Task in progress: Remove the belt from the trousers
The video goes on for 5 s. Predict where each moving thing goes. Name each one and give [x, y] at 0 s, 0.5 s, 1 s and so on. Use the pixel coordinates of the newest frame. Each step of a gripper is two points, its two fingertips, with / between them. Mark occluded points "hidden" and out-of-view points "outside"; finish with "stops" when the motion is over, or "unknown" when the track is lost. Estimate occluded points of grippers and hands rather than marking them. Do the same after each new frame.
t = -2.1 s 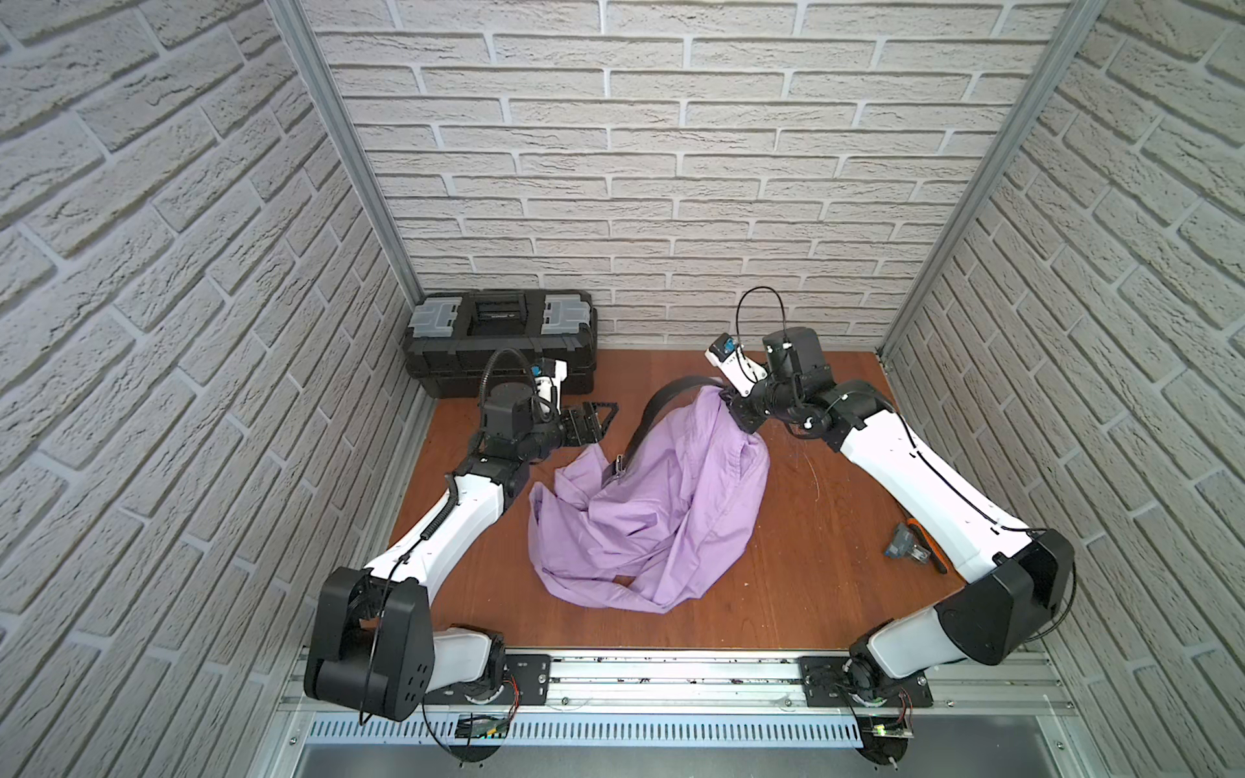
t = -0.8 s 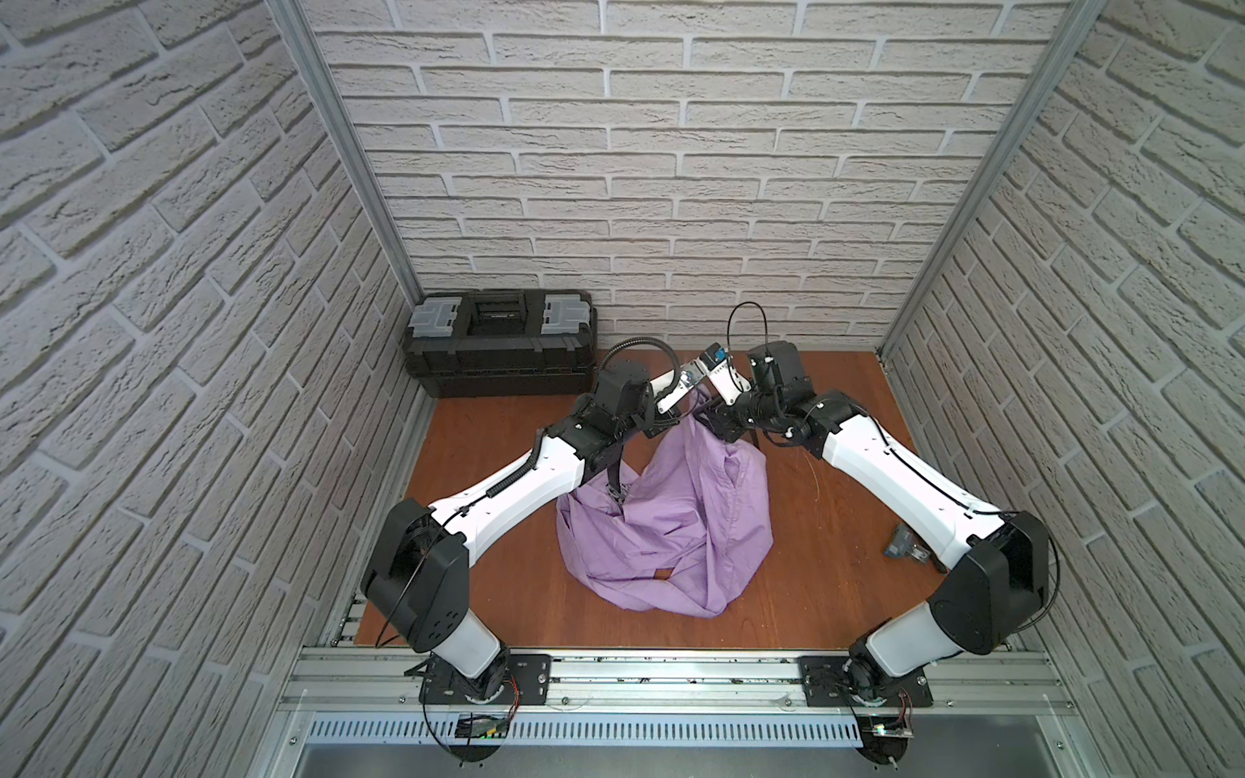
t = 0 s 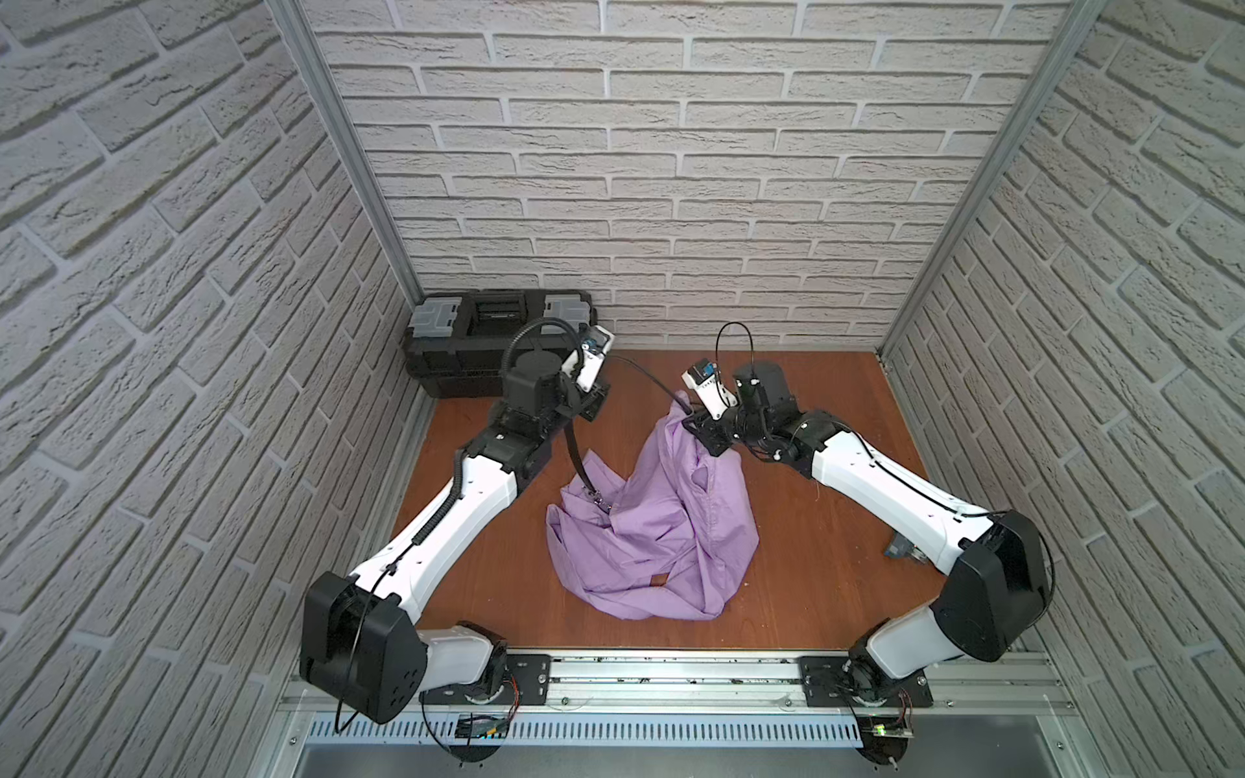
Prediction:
black belt: [622, 385] [603, 372] [584, 364] [584, 381] [597, 410] [607, 429] [607, 432] [606, 428] [596, 406] [574, 377] [563, 380]
purple trousers: [659, 525] [659, 525] [659, 523] [662, 519] [665, 517] [665, 517] [665, 517] [665, 516] [667, 506] [674, 487] [679, 479]
robot's left gripper: [600, 360]/[602, 362] [570, 339]/[572, 340] [529, 323]/[532, 324] [565, 376]/[567, 377] [565, 368]/[603, 396] [635, 360]/[660, 403] [677, 364]/[690, 403] [695, 375]/[696, 377] [656, 330]/[657, 332] [568, 290]/[571, 292] [549, 308]/[551, 309]
robot's right gripper: [685, 423]/[696, 414] [690, 431]/[690, 430] [701, 423]/[702, 423] [701, 422]/[702, 422] [712, 411]/[712, 411] [711, 413]/[711, 412] [710, 413]/[711, 413] [712, 411]/[712, 411] [716, 402]/[716, 402] [722, 373]/[723, 372] [717, 372]/[717, 372]

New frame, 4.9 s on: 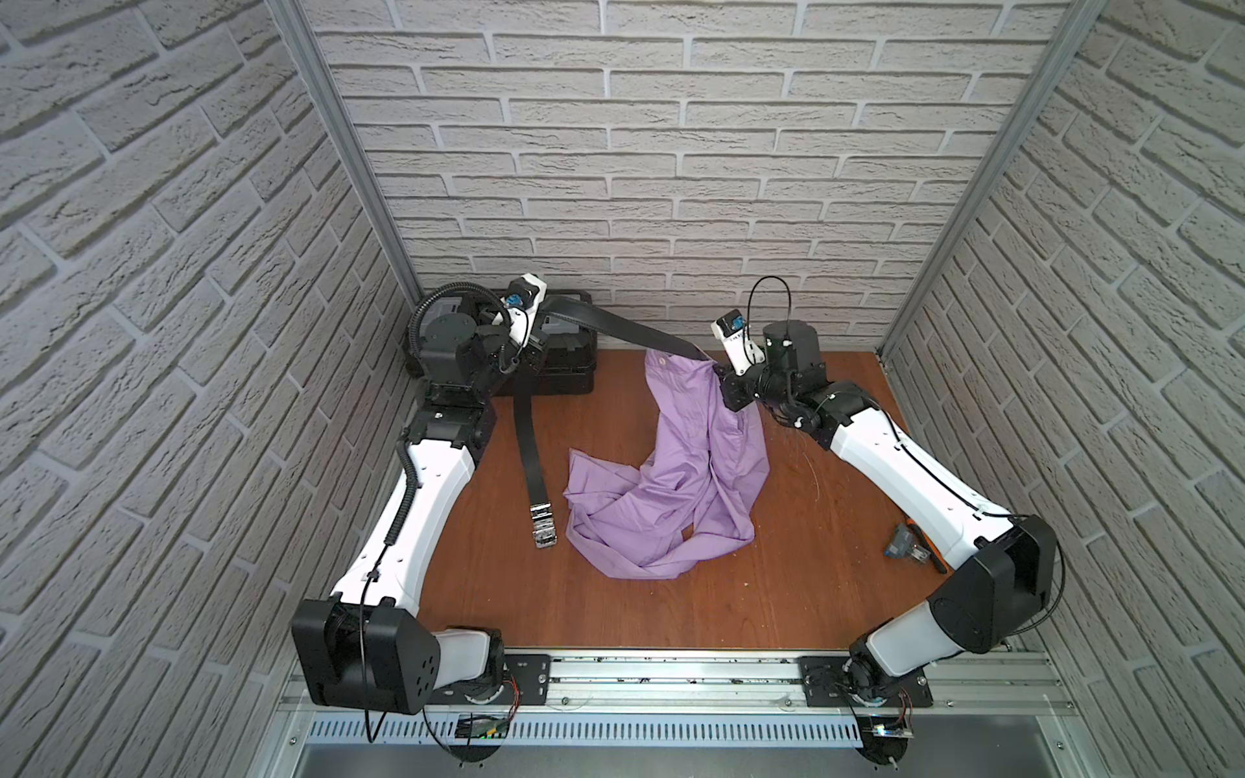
black belt: [556, 370] [589, 424] [584, 432] [580, 432] [578, 432] stops
robot's left gripper: [544, 302]/[547, 304] [595, 399]/[609, 411] [592, 411]/[624, 447] [614, 390]/[642, 437] [667, 371]/[677, 419] [702, 381]/[703, 389] [685, 384]/[686, 387] [671, 379]/[671, 382] [672, 379]/[673, 382] [669, 379]/[671, 385] [666, 370]/[670, 380]
robot's right gripper: [718, 367]/[719, 367] [720, 401]/[721, 400] [723, 399]/[723, 398] [722, 403]/[723, 402] [719, 408]/[720, 408] [726, 408]/[726, 407] [722, 410]/[723, 409] [716, 420]/[735, 409] [685, 422]/[717, 403] [703, 402]/[704, 402] [718, 401]/[720, 400]

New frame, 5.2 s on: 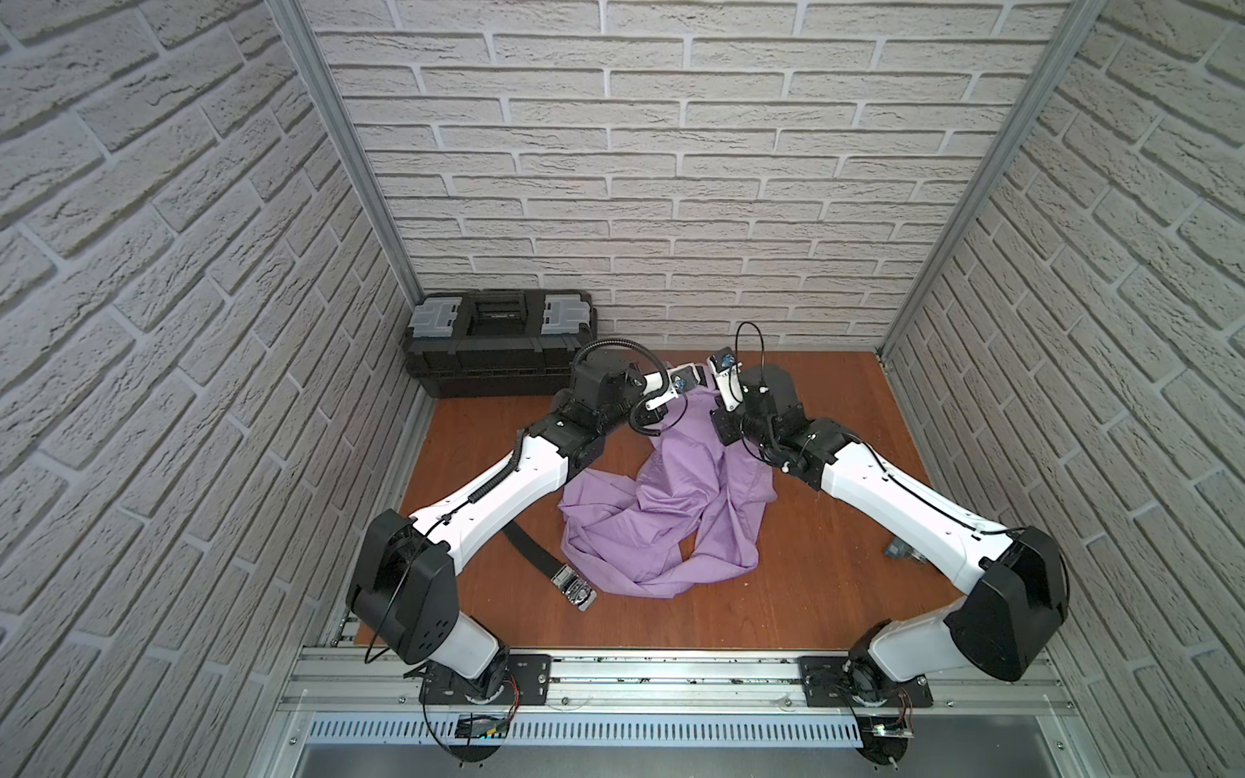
black belt: [570, 438] [565, 438] [559, 436] [556, 431] [545, 412] [534, 454] [528, 472] stops
robot's left gripper: [666, 373]/[667, 375] [652, 366]/[653, 368] [641, 369]/[641, 371] [630, 345]/[631, 347] [575, 318]/[577, 319] [564, 346]/[566, 348] [558, 376]/[570, 385] [507, 358]/[552, 382] [471, 390]/[521, 400] [454, 458]/[502, 452] [473, 462]/[519, 459]
robot's right gripper: [720, 398]/[722, 397] [715, 389]/[717, 389] [703, 388]/[705, 388] [727, 409]/[730, 409] [753, 392]/[754, 391] [753, 392]/[765, 391] [749, 381]/[777, 374] [778, 406]/[821, 399] [798, 456]/[847, 452] [805, 459]/[855, 461] [795, 448]/[843, 449]

